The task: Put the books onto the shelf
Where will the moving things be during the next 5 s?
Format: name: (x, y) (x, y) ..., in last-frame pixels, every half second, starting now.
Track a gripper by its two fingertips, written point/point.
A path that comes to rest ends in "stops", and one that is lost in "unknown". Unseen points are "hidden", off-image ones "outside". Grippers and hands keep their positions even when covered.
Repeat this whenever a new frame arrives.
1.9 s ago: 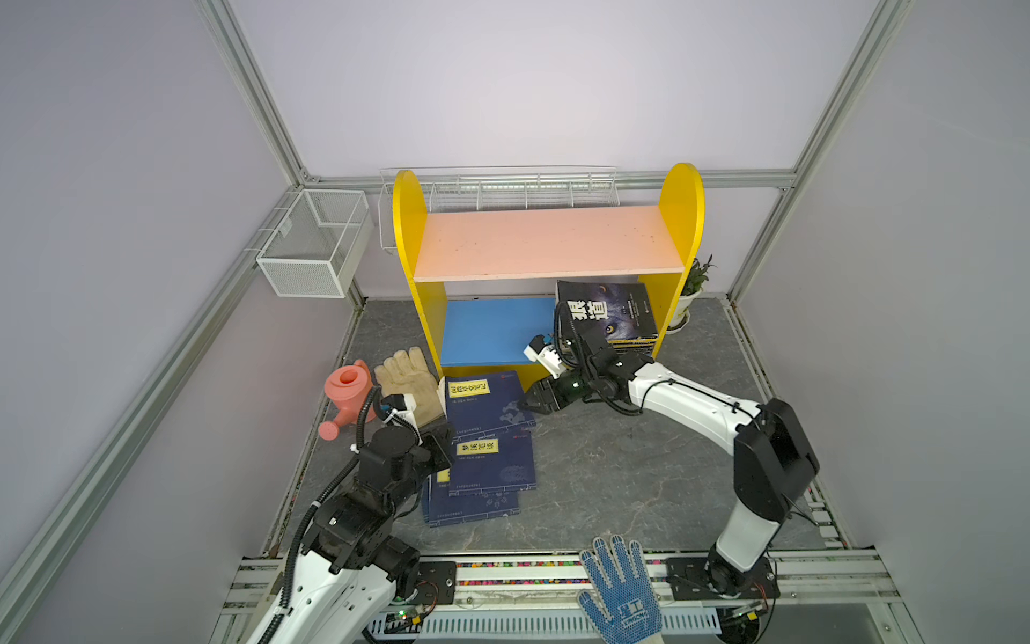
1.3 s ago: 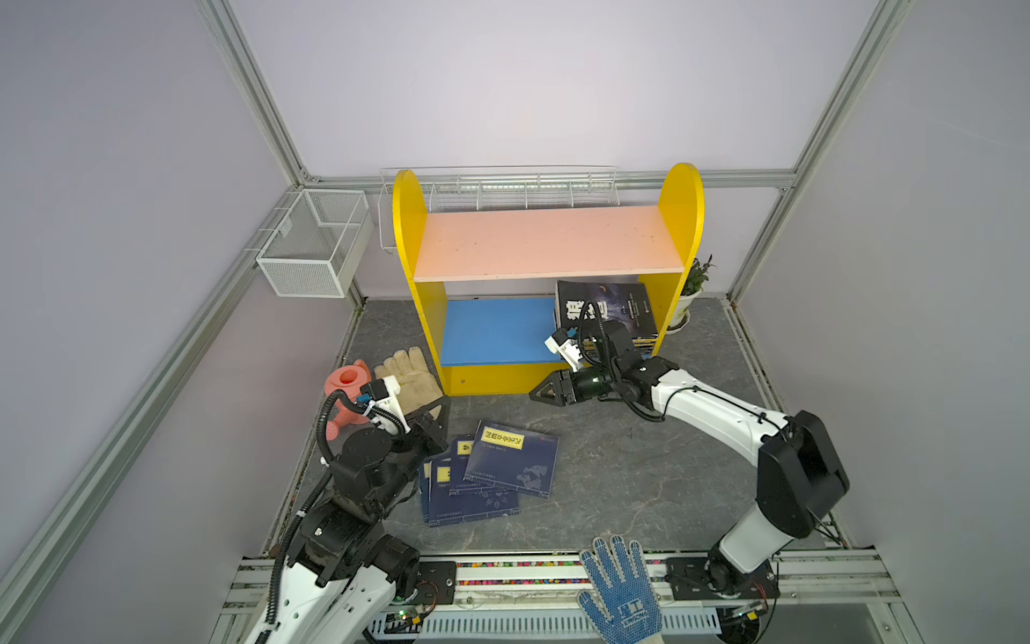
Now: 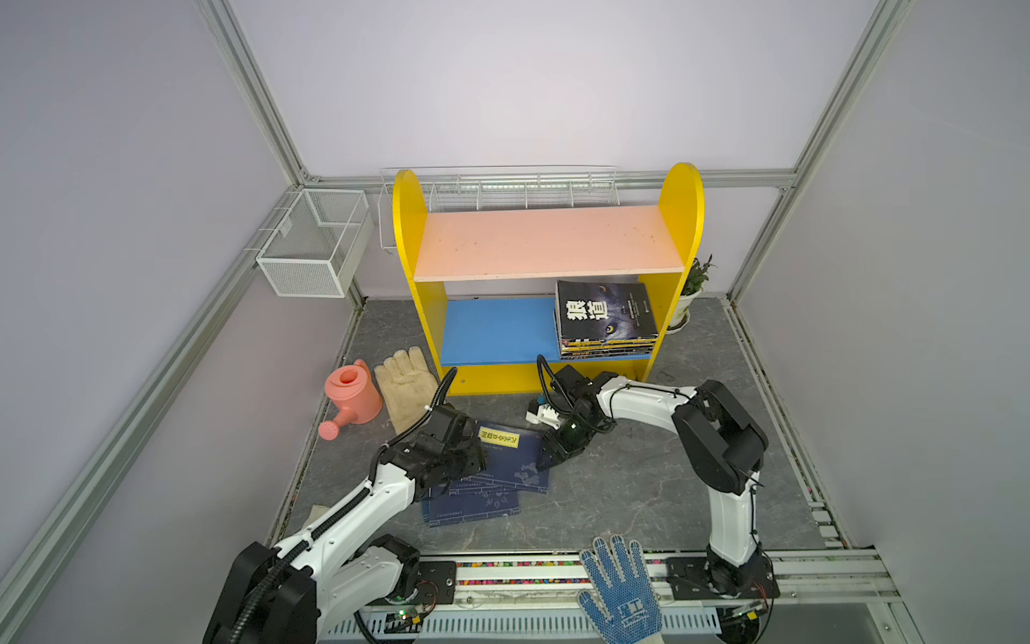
navy book with long yellow label: (510, 456) (512, 436) (513, 401) (510, 386) (498, 371) (484, 355) (485, 351) (486, 344) (485, 334) stops
robot's left gripper: (462, 464)/(486, 456) (475, 460)/(483, 458) (447, 422)/(479, 406) (487, 405)/(491, 403) (468, 390)/(469, 389) (467, 379)/(468, 378) (459, 386)/(467, 378) (412, 434)/(431, 406) (397, 465)/(415, 432) stops
robot's right gripper: (538, 470)/(551, 464) (533, 435)/(535, 434) (538, 400)/(540, 400) (536, 390)/(537, 389) (545, 375)/(554, 378) (528, 375)/(532, 377) (525, 367)/(525, 367) (543, 349)/(545, 350) (517, 346)/(519, 346) (510, 343)/(512, 344) (500, 345)/(516, 352)

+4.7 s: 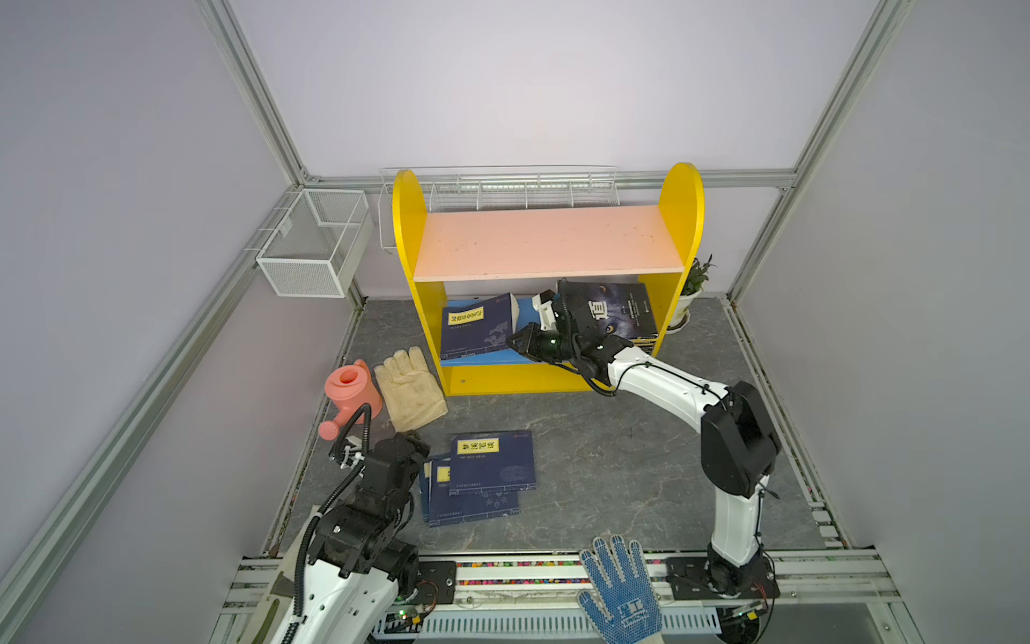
robot's left gripper: (396, 468)/(414, 434) (397, 468)/(416, 435) (398, 467)/(418, 434) (399, 466)/(419, 433) (399, 466)/(419, 433) (399, 466)/(420, 433) (402, 461)/(426, 431) (422, 467)/(454, 446) (433, 469)/(463, 452) (440, 470)/(466, 456) (443, 473)/(466, 461)
robot's right gripper: (506, 342)/(508, 343) (501, 343)/(525, 353) (512, 360)/(530, 365) (513, 368)/(517, 369) (507, 364)/(511, 364) (507, 360)/(513, 361) (538, 368)/(557, 363) (549, 468)/(562, 448) (539, 478)/(553, 460) (519, 475)/(531, 463) (510, 456)/(520, 448)

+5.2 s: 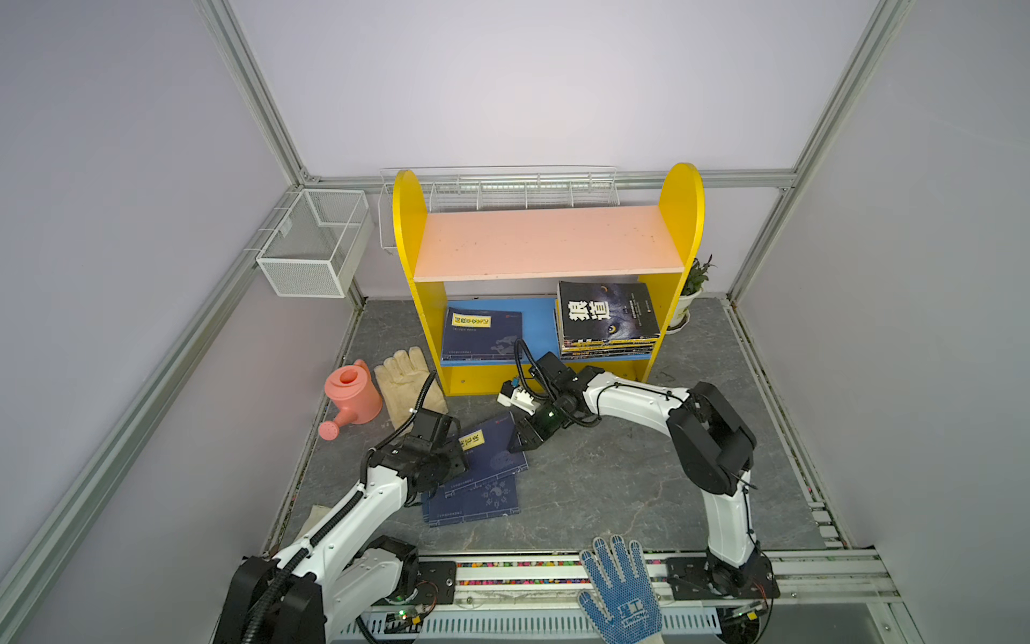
navy book with medium yellow label: (483, 451) (483, 422) (492, 392) (496, 377) (478, 365) (475, 364) (475, 360) (487, 334) stops
robot's left gripper: (443, 472)/(466, 460) (433, 446)/(463, 428) (455, 409)/(475, 390) (467, 389)/(468, 388) (452, 381)/(453, 380) (448, 382)/(449, 381) (447, 382)/(448, 380) (418, 422)/(434, 398) (402, 464)/(420, 432) stops
robot's right gripper: (509, 451)/(516, 445) (512, 417)/(514, 415) (533, 379)/(534, 378) (533, 376)/(539, 374) (533, 378)/(539, 380) (522, 379)/(523, 379) (521, 375)/(522, 375) (534, 347)/(535, 347) (525, 331)/(527, 332) (509, 335)/(511, 335) (505, 343)/(519, 348)

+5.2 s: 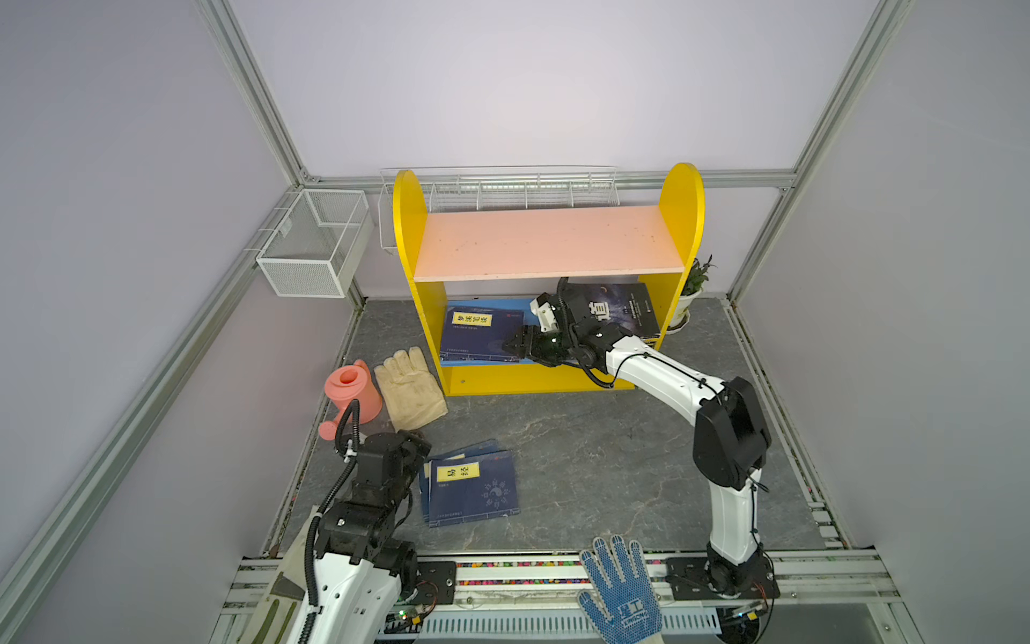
robot's left gripper: (401, 466)/(419, 434) (401, 466)/(419, 434) (402, 466)/(420, 434) (402, 466)/(420, 434) (402, 466)/(420, 434) (402, 467)/(421, 434) (405, 466)/(424, 434) (405, 465)/(422, 433) (404, 467)/(421, 434) (402, 474)/(426, 443) (424, 482)/(453, 459)
robot's right gripper: (504, 346)/(524, 352) (508, 359)/(526, 361) (510, 361)/(517, 360) (505, 366)/(512, 366) (508, 360)/(514, 360) (514, 360)/(523, 358) (574, 372)/(582, 373) (591, 353)/(598, 355) (590, 343)/(597, 345) (551, 382)/(569, 379) (519, 490)/(530, 469)

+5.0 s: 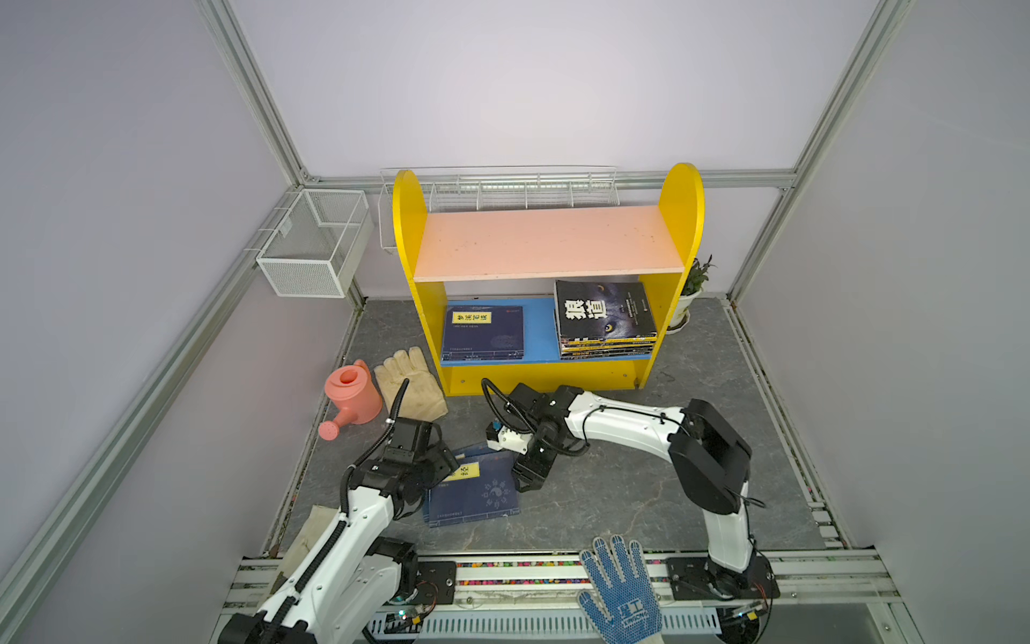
navy book with short yellow label: (472, 488) (482, 458) (493, 427) (497, 398) (495, 381) (492, 371) (489, 365) (487, 368) (487, 370) (493, 353) (491, 329)
robot's left gripper: (424, 482)/(453, 459) (436, 481)/(453, 469) (432, 457)/(461, 437) (453, 419)/(478, 399) (465, 400)/(466, 399) (453, 389)/(454, 389) (452, 390)/(453, 389) (451, 393)/(452, 392) (450, 397)/(451, 396) (410, 456)/(435, 424) (392, 480)/(420, 442)
robot's right gripper: (519, 490)/(530, 469) (499, 470)/(506, 460) (502, 433)/(503, 431) (514, 384)/(515, 384) (521, 367)/(526, 366) (545, 360)/(556, 360) (542, 359)/(552, 360) (534, 368)/(544, 367) (527, 379)/(529, 379) (530, 368)/(531, 368) (523, 337)/(526, 337)

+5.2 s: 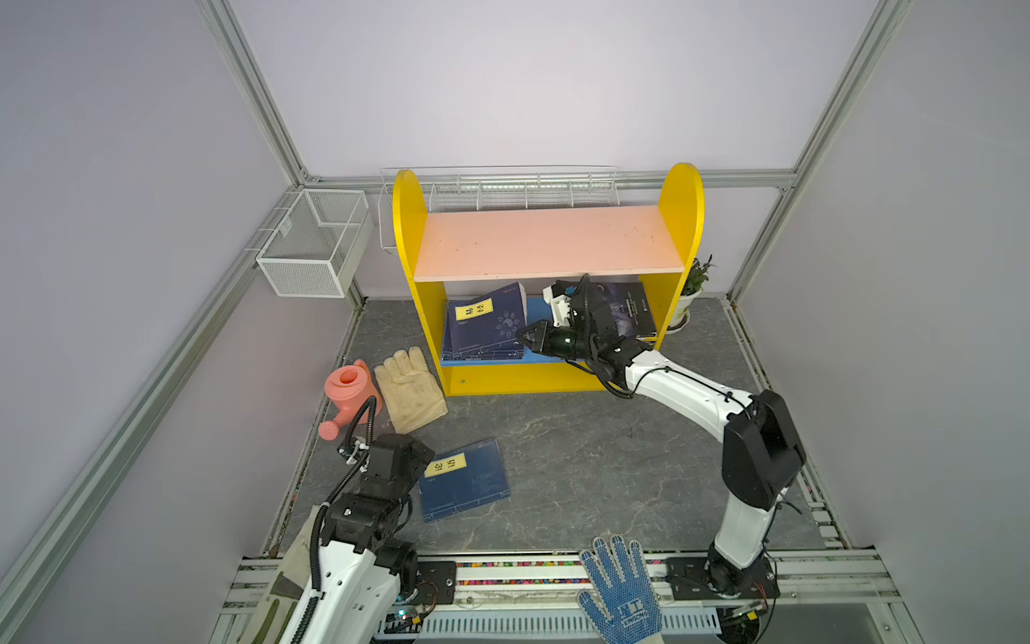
robot's left gripper: (390, 482)/(419, 444) (390, 483)/(419, 445) (390, 483)/(419, 445) (390, 483)/(419, 445) (391, 483)/(420, 445) (391, 483)/(420, 445) (389, 485)/(418, 446) (389, 485)/(418, 446) (391, 485)/(421, 447) (401, 485)/(430, 456) (422, 477)/(443, 462)
robot's right gripper: (516, 333)/(519, 334) (506, 334)/(509, 336) (500, 334)/(517, 341) (507, 343)/(529, 347) (493, 365)/(497, 364) (478, 370)/(480, 370) (480, 360)/(483, 359) (479, 364)/(482, 363) (476, 360)/(480, 359) (480, 424)/(496, 410) (494, 472)/(506, 458)

